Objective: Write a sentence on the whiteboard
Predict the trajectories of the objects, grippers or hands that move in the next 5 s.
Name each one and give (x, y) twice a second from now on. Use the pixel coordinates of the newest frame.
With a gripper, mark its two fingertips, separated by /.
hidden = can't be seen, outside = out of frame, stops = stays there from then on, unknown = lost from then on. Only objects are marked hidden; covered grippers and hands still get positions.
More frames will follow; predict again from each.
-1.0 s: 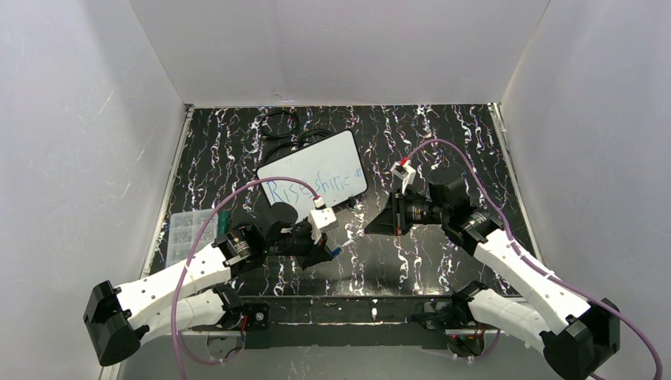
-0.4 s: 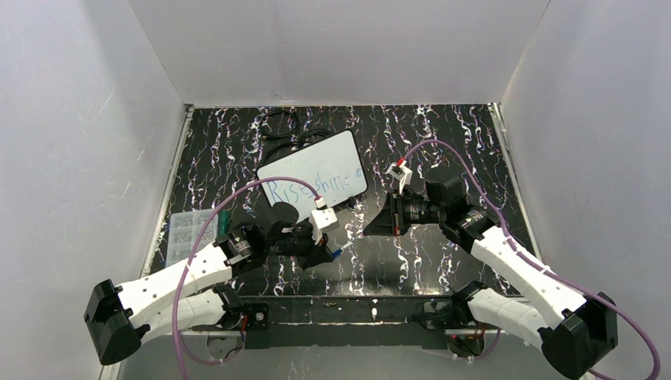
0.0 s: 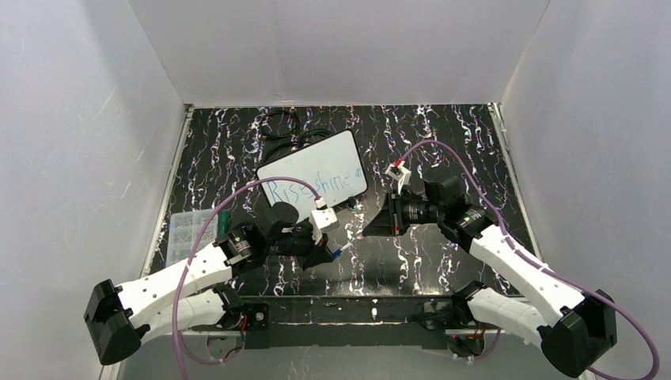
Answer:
white marker pen: (355, 237) (355, 239) (354, 240) (352, 241) (359, 238) (377, 229) stops
blue marker cap: (335, 253) (339, 252) (340, 253) (339, 254) (345, 249) (363, 235) stops
robot's left gripper: (333, 256)/(334, 258) (336, 253)/(337, 255) (341, 252)/(342, 254) (337, 253)/(338, 255) (336, 237)/(345, 252) (294, 212)/(322, 226) (233, 198)/(267, 196) (207, 195)/(244, 189) (201, 195)/(234, 183) (191, 194)/(224, 179) (189, 194)/(223, 180)
robot's right gripper: (363, 231)/(364, 231) (358, 234)/(359, 234) (357, 235)/(359, 234) (351, 238)/(352, 237) (358, 234)/(359, 233) (380, 219)/(398, 220) (409, 189)/(439, 191) (433, 170)/(467, 173) stops

